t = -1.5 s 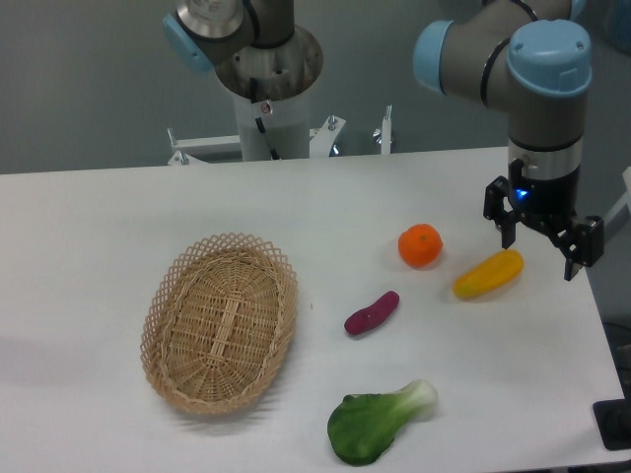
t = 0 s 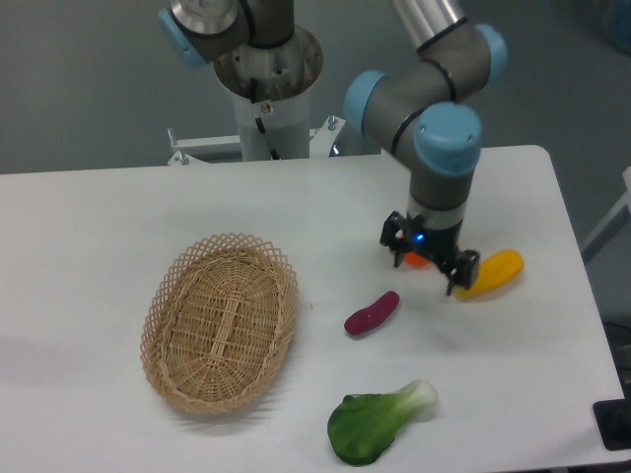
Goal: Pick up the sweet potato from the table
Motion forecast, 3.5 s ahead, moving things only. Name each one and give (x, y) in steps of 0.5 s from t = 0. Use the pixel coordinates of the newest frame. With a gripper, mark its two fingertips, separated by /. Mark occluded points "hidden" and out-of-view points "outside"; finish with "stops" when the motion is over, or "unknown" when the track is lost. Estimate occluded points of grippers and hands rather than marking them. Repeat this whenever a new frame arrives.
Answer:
purple sweet potato: (372, 313) (372, 313) (372, 313) (369, 315) (408, 320) (465, 315) (526, 279) (539, 264)
gripper: (453, 285)/(404, 261) (402, 326)/(364, 292) (385, 332)/(350, 298) (374, 325)/(365, 316) (391, 330)/(385, 324) (473, 326)/(464, 320) (535, 281)/(526, 275) (544, 271)/(535, 265)

